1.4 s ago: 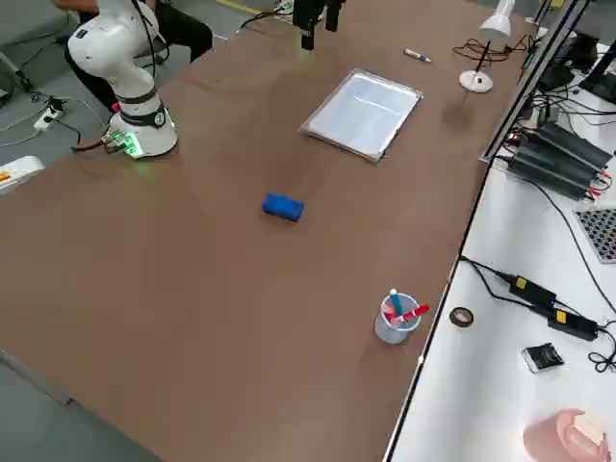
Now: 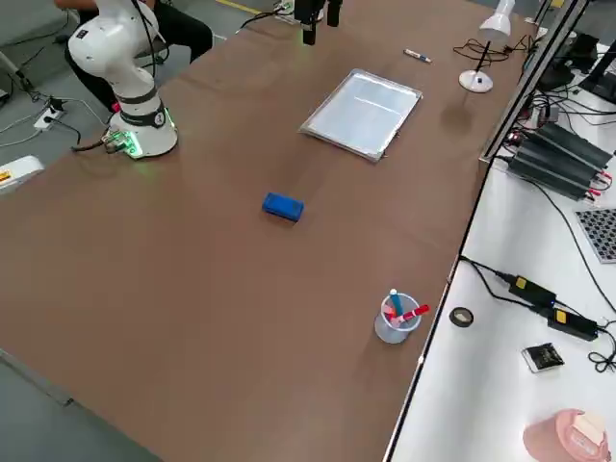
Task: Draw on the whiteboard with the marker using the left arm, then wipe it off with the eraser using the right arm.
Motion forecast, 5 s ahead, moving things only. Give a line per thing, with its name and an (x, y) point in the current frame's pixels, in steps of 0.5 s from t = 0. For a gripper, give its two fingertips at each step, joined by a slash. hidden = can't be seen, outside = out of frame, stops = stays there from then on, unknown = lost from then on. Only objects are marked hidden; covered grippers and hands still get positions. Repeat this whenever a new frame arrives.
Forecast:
robot's left gripper: outside outside (430, 0)/outside (426, 15)/(435, 5) (419, 31)/(427, 22) (414, 44)/(421, 37) (413, 51)/(419, 44) (411, 55)/(417, 50) (410, 57)/(414, 53) (412, 56)/(414, 54) (411, 50)/(412, 49)

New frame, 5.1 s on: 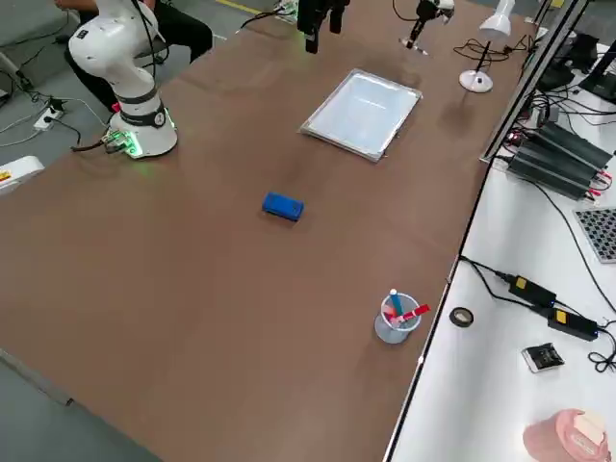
white marker: (413, 46) (403, 44) (394, 41) (379, 56) (365, 70) (359, 80) (356, 90) (357, 94) (361, 94) (365, 92) (369, 89)
robot's left gripper: (409, 48)/(410, 46) (404, 35)/(403, 34) (393, 39)/(391, 38) (385, 52)/(381, 51) (368, 68)/(364, 67) (360, 84)/(356, 82) (360, 93)/(356, 91) (359, 95)/(355, 93) (364, 95)/(360, 94) (371, 95)/(367, 93) (374, 91)/(370, 89)

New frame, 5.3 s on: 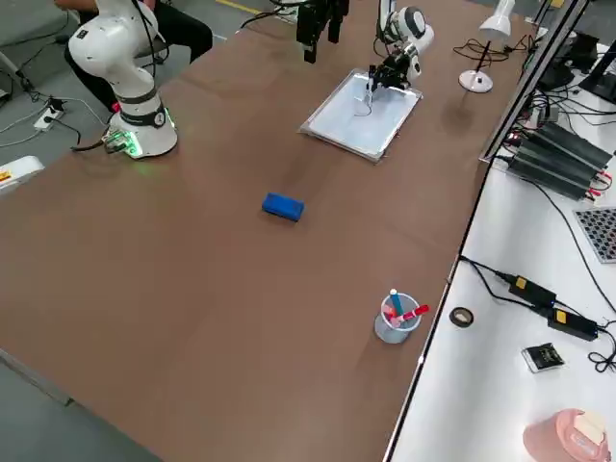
white marker: (372, 87) (378, 85) (385, 83) (392, 82) (397, 69) (411, 47) (426, 24) (427, 28) (425, 39) (422, 50) (421, 54)
robot's left gripper: (373, 89)/(370, 87) (376, 87)/(372, 85) (385, 88)/(382, 87) (393, 85)/(389, 84) (397, 67)/(394, 66) (407, 42)/(405, 41) (422, 22)/(422, 20) (428, 20)/(430, 19) (423, 38)/(425, 36) (417, 50)/(419, 48) (413, 58)/(415, 56)
robot's right gripper: (311, 60)/(332, 42) (311, 61)/(332, 42) (311, 61)/(332, 42) (310, 63)/(331, 44) (310, 66)/(328, 46) (311, 102)/(323, 79) (317, 165)/(325, 141) (309, 201)/(315, 176) (296, 219)/(305, 195) (293, 218)/(305, 194) (296, 211)/(305, 188)

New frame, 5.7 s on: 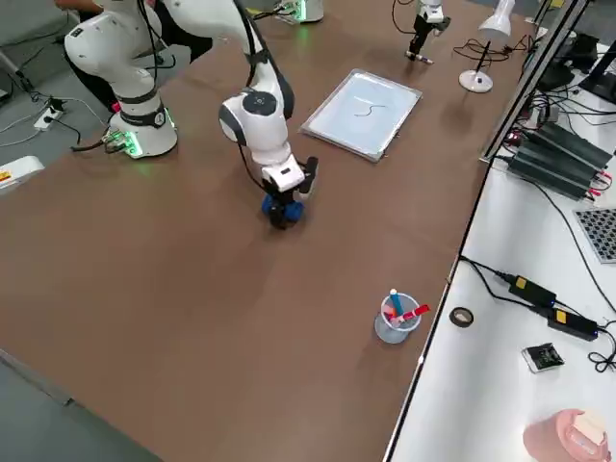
blue eraser: (283, 206) (283, 206) (283, 206) (283, 206) (283, 206) (283, 206) (283, 206) (283, 206) (282, 207) (288, 200) (302, 181)
robot's left gripper: (412, 59)/(415, 56) (411, 59)/(418, 52) (412, 58)/(420, 50) (413, 58)/(421, 50) (411, 58)/(420, 50) (419, 52)/(427, 43) (441, 22)/(450, 12) outside outside outside outside
robot's right gripper: (283, 227)/(291, 204) (284, 225)/(293, 202) (284, 223)/(293, 200) (282, 222)/(293, 199) (281, 219)/(292, 196) (282, 217)/(293, 194) (283, 217)/(293, 196) (284, 218)/(293, 199) (286, 217)/(292, 203) (286, 215)/(293, 203) (305, 190)/(312, 178)

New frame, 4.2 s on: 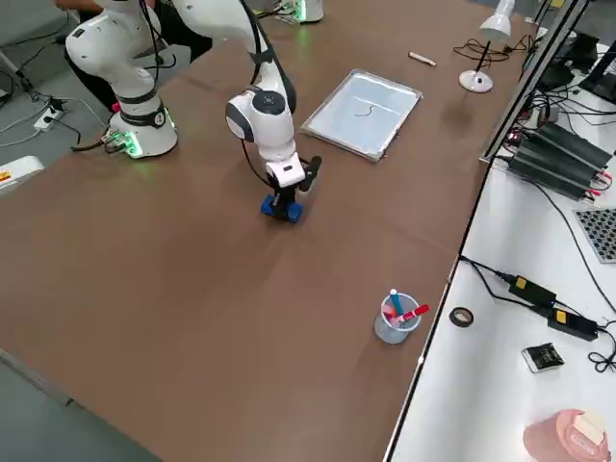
blue eraser: (281, 208) (292, 195) (312, 165) (338, 124) (355, 101) (358, 105) (355, 108) (355, 110) (357, 110) stops
robot's right gripper: (286, 216)/(292, 204) (289, 211)/(296, 198) (318, 170)/(326, 159) (347, 124)/(356, 113) (357, 103)/(366, 94) (359, 111)/(367, 104) (356, 115)/(364, 108) (353, 118)/(360, 111) (354, 118)/(362, 111) (360, 116)/(368, 109) (364, 112)/(372, 105)

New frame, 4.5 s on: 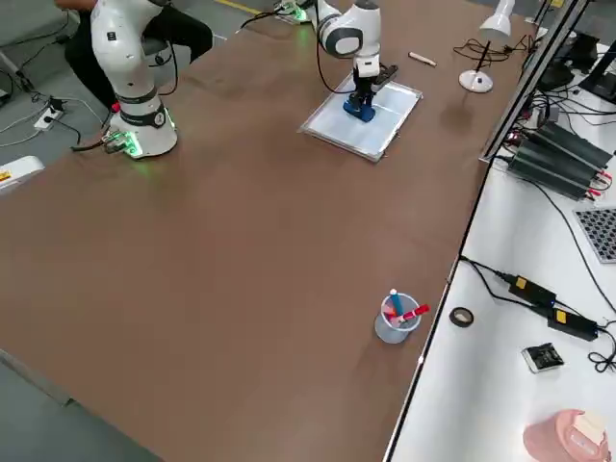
blue eraser: (359, 110) (361, 109) (363, 108) (365, 106) (366, 105) (368, 104) (370, 103) (372, 102) (374, 100) (379, 94) (383, 89)
robot's right gripper: (360, 116)/(368, 109) (364, 112)/(372, 105) (370, 109)/(378, 102) (373, 108)/(381, 100) (373, 108)/(381, 100) (373, 108)/(381, 100) (373, 108)/(381, 100) (374, 106)/(382, 99) (374, 106)/(383, 99) (381, 98)/(390, 90) (383, 95)/(392, 88)

